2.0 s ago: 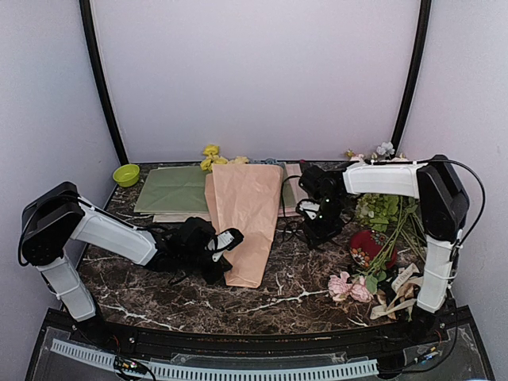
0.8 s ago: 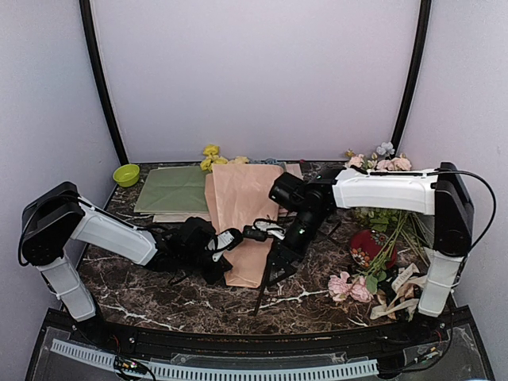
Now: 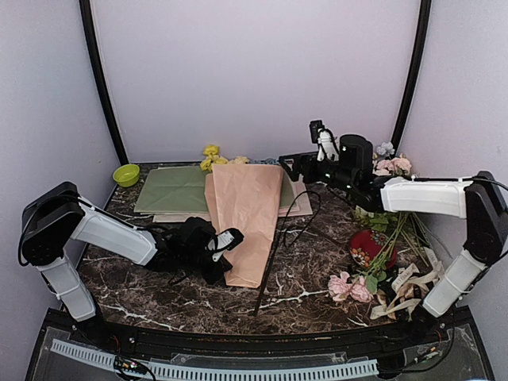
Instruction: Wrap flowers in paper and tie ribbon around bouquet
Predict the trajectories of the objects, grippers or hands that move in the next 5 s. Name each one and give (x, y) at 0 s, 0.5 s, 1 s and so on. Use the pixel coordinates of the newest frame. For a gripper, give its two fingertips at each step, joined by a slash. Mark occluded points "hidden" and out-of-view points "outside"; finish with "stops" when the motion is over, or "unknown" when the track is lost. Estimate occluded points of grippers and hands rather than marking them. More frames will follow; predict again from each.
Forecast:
thin dark ribbon: (291, 233) (284, 240) (284, 240) (284, 240) (284, 240) (284, 247) (285, 248) (285, 245) (286, 243) stops
robot's left gripper: (230, 269)/(230, 269) (230, 269)/(230, 269) (230, 269)/(230, 269) (230, 269)/(230, 269) (230, 269)/(230, 269) (230, 269)/(230, 269) (230, 269)/(230, 269) (230, 269)/(230, 269) (230, 269)/(230, 269) (229, 269)/(229, 269) (228, 257)/(234, 266)
robot's right gripper: (278, 160)/(299, 157) (263, 226)/(279, 231) (258, 232)/(271, 238) (246, 235)/(258, 242) (248, 235)/(258, 241) (250, 247)/(261, 256) (259, 244)/(272, 253) (257, 217)/(274, 228) (248, 219)/(260, 228) (254, 222)/(255, 224) (255, 225)/(256, 225)

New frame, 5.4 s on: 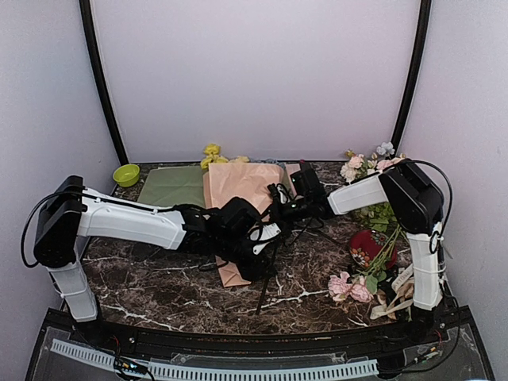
thin dark ribbon: (286, 241) (286, 241) (286, 241) (282, 241) (273, 240) (256, 238) (243, 234) (241, 227) (249, 228) (254, 233) (254, 233)
robot's left gripper: (267, 260)/(275, 273) (263, 288)/(272, 306) (256, 288)/(263, 299) (253, 294)/(253, 295) (213, 291)/(214, 291) (162, 246)/(162, 246) (142, 178)/(142, 178) (177, 129)/(178, 129) (243, 189)/(243, 189) (245, 215)/(245, 215) (245, 218)/(245, 218)
robot's right gripper: (256, 223)/(256, 224) (258, 224)/(258, 225) (258, 225)/(259, 225) (259, 225)/(259, 225) (259, 224)/(260, 224) (263, 225)/(263, 225) (262, 226)/(263, 226) (263, 227)/(264, 228) (264, 230)/(265, 230) (266, 231)/(270, 232) (291, 217)/(305, 216)

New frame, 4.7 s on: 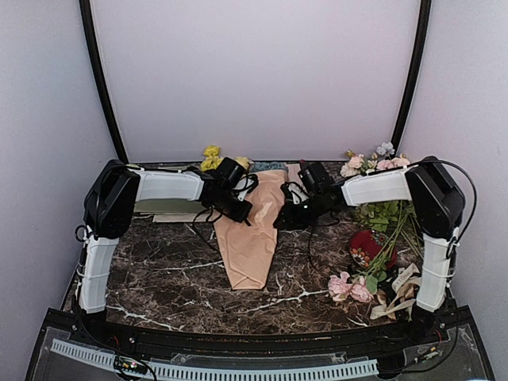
thin dark ribbon: (254, 233) (254, 233) (252, 231) (250, 226) (253, 224) (254, 222) (250, 222) stops
robot's left gripper: (245, 216)/(245, 216) (245, 218)/(246, 218) (245, 219)/(245, 219) (243, 220)/(244, 220) (242, 215)/(242, 215) (279, 186)/(279, 186) (242, 178)/(242, 178) (230, 185)/(240, 187) (214, 170)/(224, 173) (217, 192)/(228, 191) (222, 201)/(231, 199)
robot's right gripper: (275, 225)/(282, 226) (298, 240)/(315, 237) (308, 238)/(309, 238) (246, 178)/(247, 178) (238, 198)/(239, 199) (232, 205)/(232, 205) (232, 214)/(232, 214) stops

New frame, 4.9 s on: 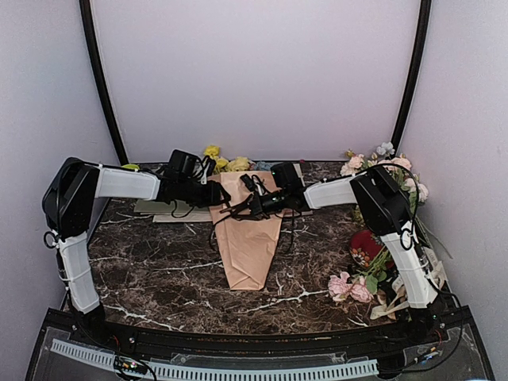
robot's left gripper: (221, 200)/(230, 199) (224, 203)/(233, 201) (220, 195)/(231, 194) (217, 197)/(226, 195) (213, 199)/(222, 198) (209, 201)/(214, 218) (220, 204)/(220, 216) (220, 209)/(219, 222) (221, 205)/(220, 216) (224, 208)/(224, 213) (222, 213)/(222, 214)
robot's right gripper: (233, 216)/(234, 216) (229, 212)/(230, 212) (229, 212)/(229, 213) (224, 207)/(224, 207) (224, 212)/(224, 212) (225, 213)/(225, 213) (225, 214)/(225, 215) (225, 215)/(225, 215) (225, 215)/(225, 215) (225, 215)/(226, 215) (229, 210)/(230, 211)

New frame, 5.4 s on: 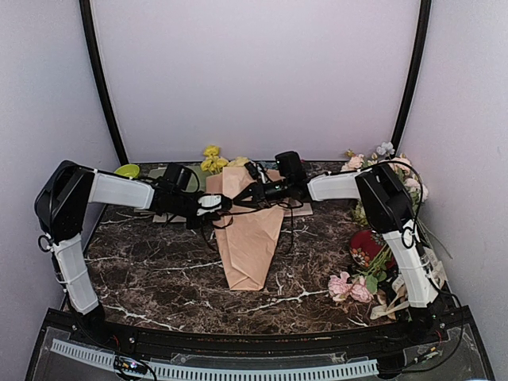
robot's left gripper: (219, 218)/(219, 219) (218, 215)/(218, 216) (219, 215)/(219, 216) (227, 217)/(227, 218) (243, 221)/(243, 222) (226, 217)/(226, 217) (213, 210)/(214, 220) (242, 202)/(241, 227) (244, 224)/(240, 251) (240, 222)/(239, 234) (236, 231)/(236, 232)
robot's right gripper: (234, 202)/(236, 203) (234, 197)/(237, 200) (232, 204)/(236, 207) (234, 207)/(238, 210) (233, 208)/(238, 211) (233, 208)/(238, 211) (234, 210)/(238, 213) stops

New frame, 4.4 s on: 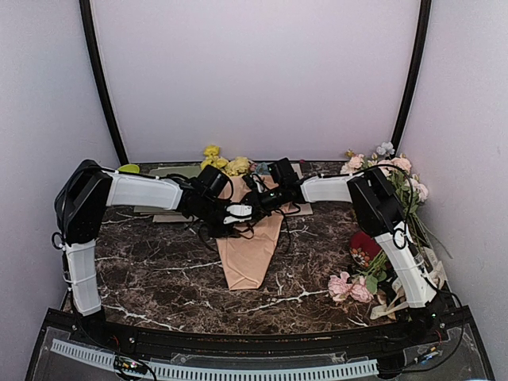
robot's left gripper: (240, 224)/(239, 237) (236, 230)/(236, 233) (233, 226)/(233, 226) (233, 205)/(233, 205) (227, 200)/(227, 200) (226, 210)/(226, 210) (225, 215)/(225, 215) stops
robot's right gripper: (235, 212)/(239, 215) (235, 212)/(239, 215) (235, 213)/(239, 215) (235, 214)/(239, 216) (235, 216)/(238, 219) (236, 215)/(239, 217) (241, 203)/(246, 205) (252, 196)/(256, 198) (262, 216)/(266, 217) (260, 226)/(265, 224) (260, 227)/(262, 226)

